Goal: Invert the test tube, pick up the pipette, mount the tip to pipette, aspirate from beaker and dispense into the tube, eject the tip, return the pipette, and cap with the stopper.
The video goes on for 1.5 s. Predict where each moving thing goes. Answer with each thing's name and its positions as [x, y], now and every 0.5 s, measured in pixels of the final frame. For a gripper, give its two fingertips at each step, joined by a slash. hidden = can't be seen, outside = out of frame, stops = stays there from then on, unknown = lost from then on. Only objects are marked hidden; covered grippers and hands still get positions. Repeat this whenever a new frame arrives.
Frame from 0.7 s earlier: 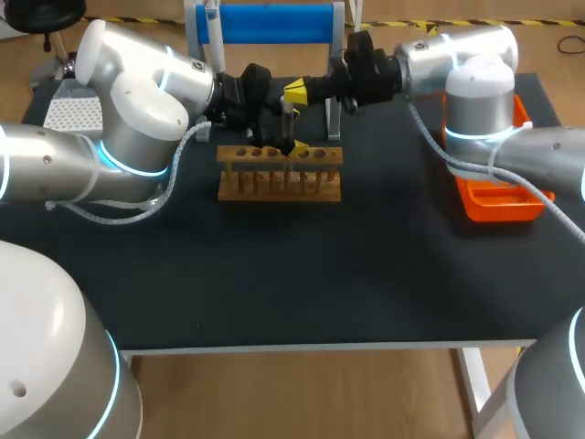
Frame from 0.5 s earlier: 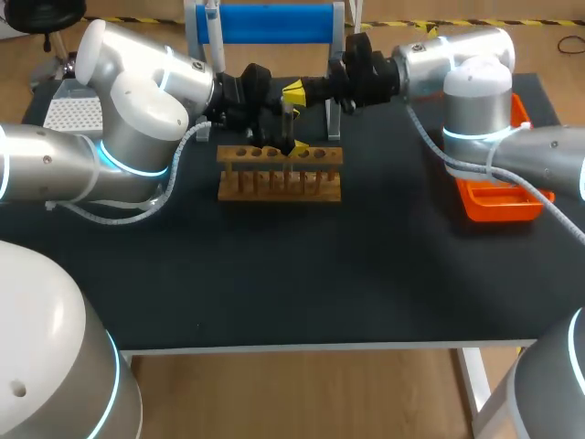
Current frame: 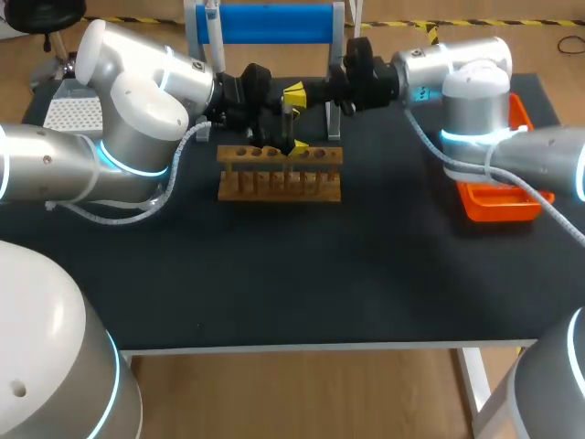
robot's right gripper: [281, 99]/[281, 99] [280, 98]/[280, 98] [290, 82]/[290, 82] [329, 106]/[326, 87]

